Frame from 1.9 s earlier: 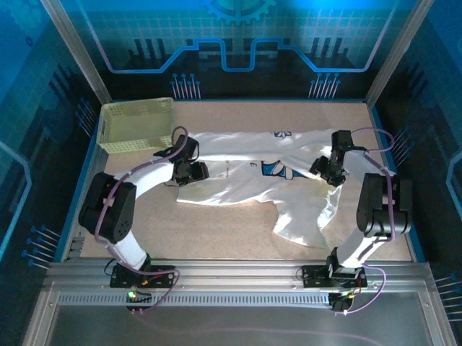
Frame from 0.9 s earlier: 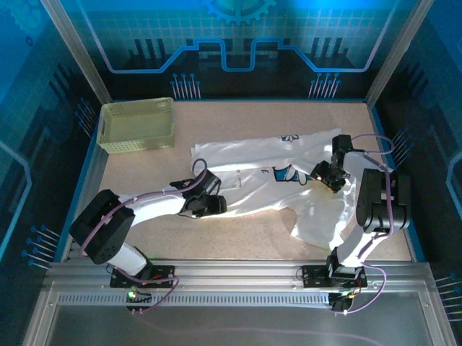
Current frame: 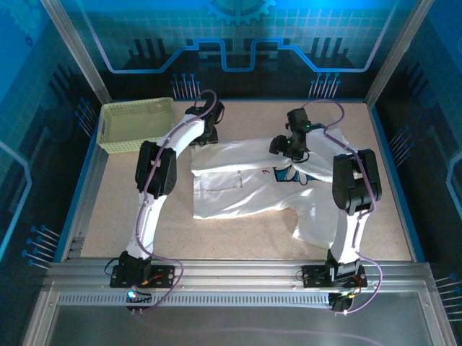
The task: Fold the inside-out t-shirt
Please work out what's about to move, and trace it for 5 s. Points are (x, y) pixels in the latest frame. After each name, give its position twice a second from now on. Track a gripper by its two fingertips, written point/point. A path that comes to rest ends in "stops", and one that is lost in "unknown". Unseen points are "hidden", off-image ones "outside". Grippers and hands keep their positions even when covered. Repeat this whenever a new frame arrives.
white t-shirt: (280, 182) (281, 182) (282, 182) (285, 182) (286, 181) (286, 181) (277, 181) (272, 180) (270, 180) (267, 179) (264, 179)
robot's left gripper: (195, 142)/(208, 141) (190, 144)/(201, 143) (192, 149)/(199, 149) (182, 150)/(185, 149) (181, 147)/(186, 145) (209, 194)/(218, 194) (206, 202)/(213, 200) (180, 200)/(193, 196) (180, 209)/(191, 205) (179, 202)/(179, 202) (170, 195)/(170, 195)
robot's right gripper: (273, 151)/(287, 155) (268, 146)/(281, 150) (274, 144)/(287, 149) (279, 143)/(292, 149) (283, 142)/(296, 147) (301, 173)/(316, 178) (293, 188)/(308, 194) (287, 180)/(303, 184) (303, 211)/(321, 216) (291, 229)/(309, 232) (285, 229)/(303, 231)

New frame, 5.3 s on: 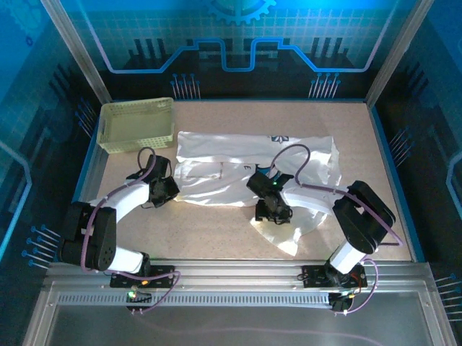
white t-shirt: (263, 180) (263, 180) (263, 180) (263, 180) (264, 179) (265, 187) (263, 183) (259, 175) (256, 169) stops
robot's left gripper: (172, 194)/(172, 194) (172, 192)/(172, 192) (171, 191)/(172, 191) (171, 191)/(172, 191) (172, 191)/(172, 191) (170, 203)/(170, 203) (175, 171)/(175, 171) (172, 167)/(172, 167) (172, 167)/(172, 167) (165, 167)/(175, 163) (178, 176)/(189, 171)
robot's right gripper: (263, 218)/(280, 219) (279, 235)/(297, 235) (291, 249)/(305, 251) (290, 249)/(293, 249) (316, 227)/(317, 228) (347, 205)/(347, 205) (328, 163)/(329, 163) (327, 144)/(327, 144) (319, 133)/(320, 133) (313, 139)/(324, 141) (293, 169)/(305, 173)

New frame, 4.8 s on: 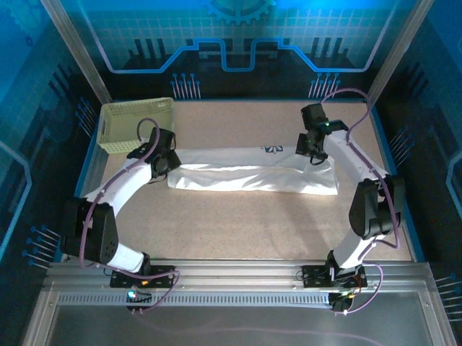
white t-shirt: (255, 169) (255, 169) (253, 169) (253, 169) (253, 170) (253, 170) (253, 170) (254, 170) (254, 171) (260, 173) (277, 176)
robot's left gripper: (161, 167)/(173, 161) (183, 184)/(193, 181) (163, 185)/(175, 180) (170, 192)/(183, 187) (171, 194)/(182, 188) (171, 168)/(183, 162) (178, 175)/(190, 170) (178, 176)/(190, 170) (177, 176)/(189, 170) (179, 177)/(190, 172) (191, 187)/(204, 183)
robot's right gripper: (303, 150)/(315, 153) (299, 173)/(310, 177) (316, 168)/(326, 172) (299, 169)/(311, 174) (315, 184)/(326, 191) (325, 160)/(344, 171) (316, 160)/(336, 169) (316, 165)/(333, 172) (318, 167)/(327, 170) (327, 167)/(328, 168) (348, 155)/(349, 155)

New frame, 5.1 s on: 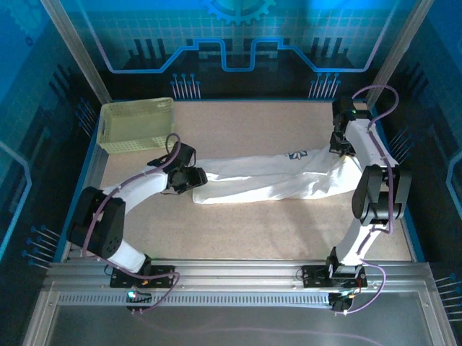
white t-shirt: (281, 177) (274, 175) (258, 179) (253, 181) (248, 184) (245, 187) (241, 188) (241, 188) (241, 187) (247, 191) (252, 193)
robot's left gripper: (189, 185)/(202, 181) (202, 185)/(212, 182) (208, 193)/(216, 191) (207, 194)/(215, 191) (208, 194)/(215, 192) (207, 197)/(213, 194) (198, 202)/(207, 198) (188, 195)/(197, 191) (219, 194)/(227, 192) (215, 182)/(221, 180) (221, 159)/(235, 157)
robot's right gripper: (347, 153)/(348, 153) (330, 133)/(331, 133) (276, 143)/(277, 142) (248, 161)/(249, 161) (226, 165)/(227, 165) (217, 167)/(218, 167) (206, 172)/(219, 174) (226, 157)/(241, 157) (248, 156)/(261, 157) (274, 183)/(286, 187) (274, 177)/(289, 180)

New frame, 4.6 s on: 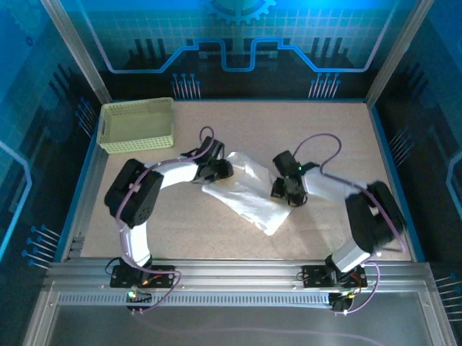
white t-shirt: (249, 192) (253, 193) (255, 194) (253, 193) (256, 192) (259, 190) (257, 183) (256, 175) (254, 168) (253, 160) (253, 152)
robot's left gripper: (223, 174)/(229, 172) (213, 162)/(228, 160) (215, 175)/(222, 173) (236, 157)/(237, 157) (232, 156)/(241, 154) (234, 159)/(243, 156) (241, 158)/(244, 156) (236, 150)/(237, 149) (234, 126)/(234, 126) (237, 85)/(237, 84) (232, 125)/(232, 125)
robot's right gripper: (277, 194)/(290, 198) (273, 162)/(288, 165) (255, 156)/(266, 155) (279, 167)/(282, 167) (281, 157)/(296, 161) (277, 162)/(291, 167) (273, 162)/(280, 164) (272, 153)/(274, 153) (272, 129)/(274, 130) (273, 92)/(275, 92) (273, 133)/(275, 133)

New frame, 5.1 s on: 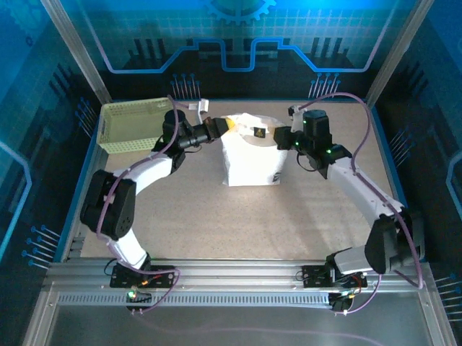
white t-shirt: (253, 150) (262, 178) (257, 190) (251, 181) (250, 179) (250, 178) (250, 178) (250, 178) (250, 173) (254, 118) (254, 151)
robot's left gripper: (232, 123)/(232, 123) (241, 149)/(241, 149) (230, 161)/(231, 161) (227, 151)/(228, 150) (226, 150)/(228, 149) (227, 151)/(228, 150) (228, 151)/(229, 151) (229, 151)/(230, 151) (227, 149)/(227, 148) (232, 91)/(232, 90) (232, 140)/(232, 140)
robot's right gripper: (276, 131)/(278, 131) (286, 152)/(288, 152) (274, 164)/(276, 164) (264, 149)/(272, 150) (273, 141)/(285, 144) (270, 149)/(279, 153) (264, 147)/(273, 150) (264, 148)/(268, 149) (265, 142)/(267, 142) (276, 86)/(277, 86) (273, 139)/(275, 139)

